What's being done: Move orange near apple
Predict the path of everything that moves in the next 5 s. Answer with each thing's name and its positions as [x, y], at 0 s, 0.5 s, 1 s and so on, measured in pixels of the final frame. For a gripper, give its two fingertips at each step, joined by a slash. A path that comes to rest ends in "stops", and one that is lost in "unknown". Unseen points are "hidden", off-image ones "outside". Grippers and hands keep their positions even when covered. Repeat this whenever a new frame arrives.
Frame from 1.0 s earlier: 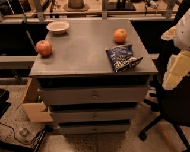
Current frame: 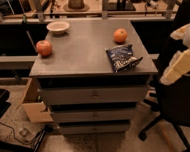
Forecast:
robot gripper: [164, 82]/[171, 36] [156, 65]/[172, 24] [149, 48]/[171, 11] [145, 47]/[166, 12] [132, 44]/[152, 13] [121, 40]/[139, 14] [116, 41]/[133, 18] [113, 42]/[128, 22] [113, 43]/[126, 28] [113, 40]/[119, 31] [113, 40]/[118, 31]

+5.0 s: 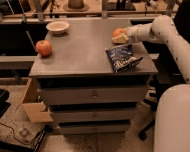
orange: [119, 35] [118, 32] [116, 22] [109, 17] [97, 19] [86, 30] [75, 42] [67, 50] [66, 51] stops
robot gripper: [113, 40]/[118, 31] [112, 37]/[117, 28] [110, 28]/[115, 18] [103, 25]/[108, 13] [92, 29]/[98, 14] [82, 40]/[86, 25] [71, 51]/[75, 37] [64, 59]/[67, 45] [64, 60]/[66, 47] [63, 60]/[66, 47] [64, 62]/[67, 45]

